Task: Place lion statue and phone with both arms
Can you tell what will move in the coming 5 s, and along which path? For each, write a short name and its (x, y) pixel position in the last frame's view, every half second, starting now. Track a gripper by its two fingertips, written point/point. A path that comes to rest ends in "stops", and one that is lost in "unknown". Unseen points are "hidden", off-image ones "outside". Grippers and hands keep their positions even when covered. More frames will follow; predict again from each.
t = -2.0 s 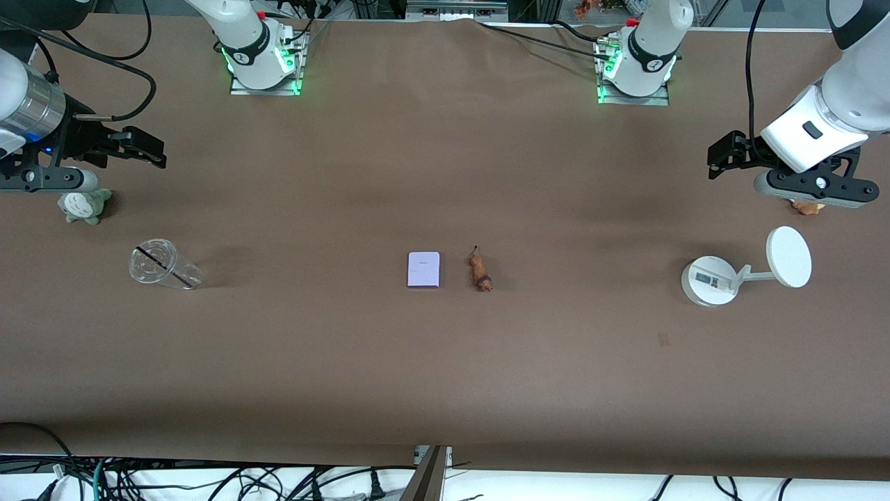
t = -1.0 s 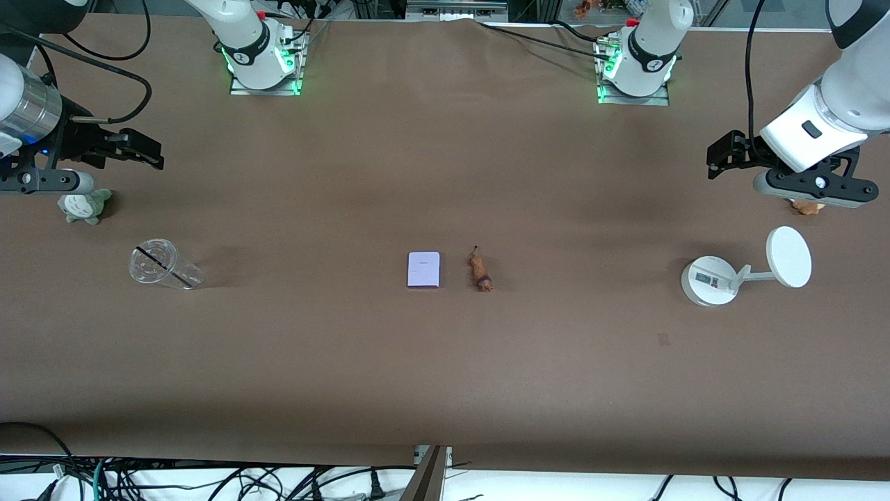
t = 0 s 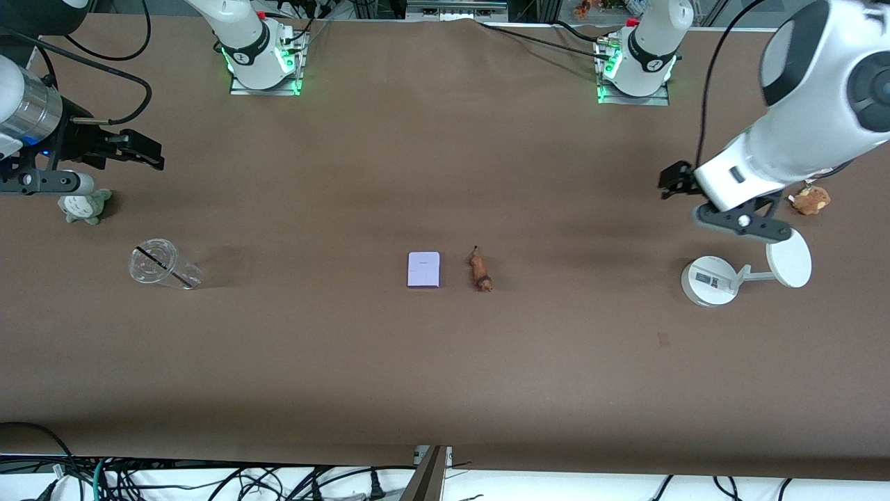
robot's left gripper: (667, 194)/(718, 206) (568, 245)/(613, 252) (485, 262)/(523, 260) (462, 275)/(499, 271) (464, 277)/(491, 274) (474, 280)/(488, 278) (559, 292)/(575, 291) (645, 299)/(661, 301) (645, 292)/(660, 293) (651, 291)/(665, 292) (657, 289)/(672, 290)
robot's right gripper: (107, 164)/(160, 165) (107, 164)/(160, 165) (111, 168)/(164, 169) (112, 169)/(165, 170) (112, 171)/(165, 169) (155, 187)/(202, 185) (201, 203)/(248, 200) (219, 217)/(266, 216) (272, 240)/(317, 240) (320, 261)/(361, 263) (372, 269)/(410, 271)

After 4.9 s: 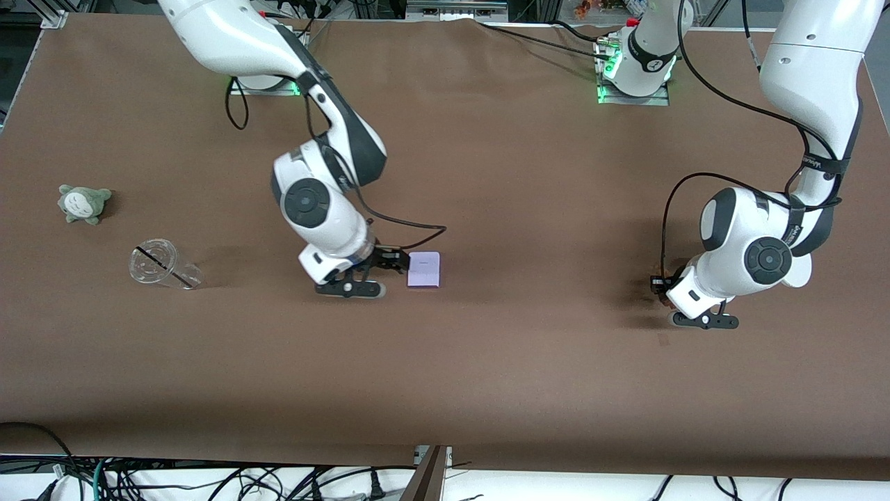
lavender folded phone: (424, 269) (424, 269) (424, 269) (424, 269) (415, 275) (378, 276) (310, 269) (261, 271) (231, 278) (235, 283) (238, 287)
robot's left gripper: (657, 289)/(671, 290) (649, 289)/(682, 291) (665, 285)/(708, 288) (668, 247)/(716, 253) (716, 222)/(773, 225) (724, 221)/(783, 224) (731, 200)/(786, 199) (722, 191)/(777, 191) stops
robot's right gripper: (361, 268)/(399, 269) (389, 272)/(426, 274) (402, 272)/(437, 274) (407, 273)/(442, 274) (405, 278)/(436, 279) (363, 279)/(398, 280) (284, 275)/(321, 275) (234, 279)/(270, 277) (213, 282)/(246, 279) (220, 288)/(252, 284) (223, 292)/(255, 288)

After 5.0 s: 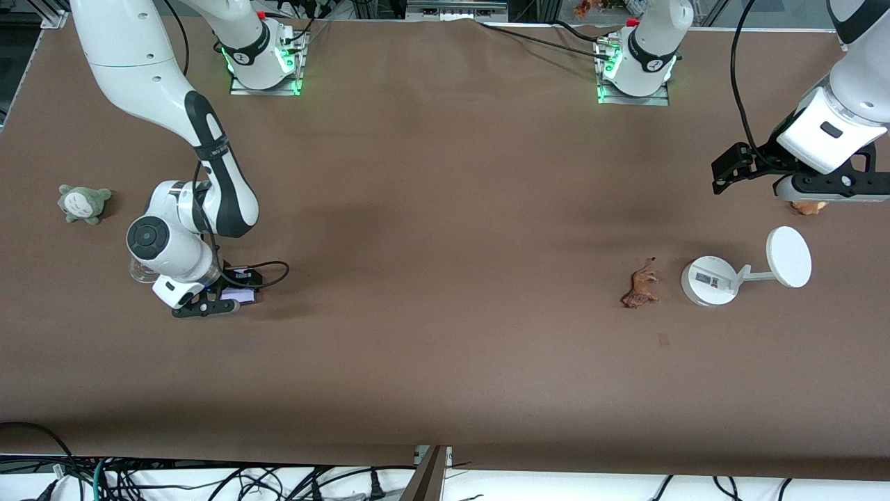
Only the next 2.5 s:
robot's right gripper: (223, 292)/(255, 288) (220, 295)/(257, 291) (193, 270)/(235, 264) (141, 234)/(191, 226) (105, 221)/(160, 214) (115, 220)/(170, 215)

